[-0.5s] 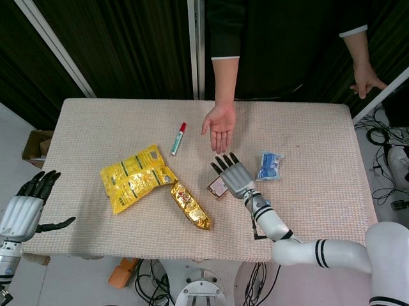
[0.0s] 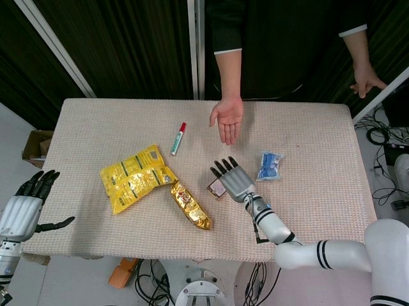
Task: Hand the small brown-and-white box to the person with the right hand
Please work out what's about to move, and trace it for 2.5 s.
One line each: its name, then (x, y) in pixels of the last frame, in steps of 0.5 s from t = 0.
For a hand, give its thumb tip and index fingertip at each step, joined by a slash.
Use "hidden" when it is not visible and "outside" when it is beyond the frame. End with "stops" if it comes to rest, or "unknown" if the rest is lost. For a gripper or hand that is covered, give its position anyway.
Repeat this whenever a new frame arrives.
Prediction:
small brown-and-white box: (224, 183) (224, 183) (221, 181) (225, 146) (236, 128) (229, 131)
left robot hand: (75, 217)/(60, 172) (73, 216)/(59, 171) (73, 217)/(58, 172) (74, 216)/(59, 171) (72, 217)/(58, 172) (67, 216)/(52, 171)
right robot hand: (226, 185)/(211, 168) (223, 191)/(206, 175) (222, 190)/(208, 177) (229, 157)/(215, 137) (235, 140)/(225, 118) (229, 136)/(217, 109)

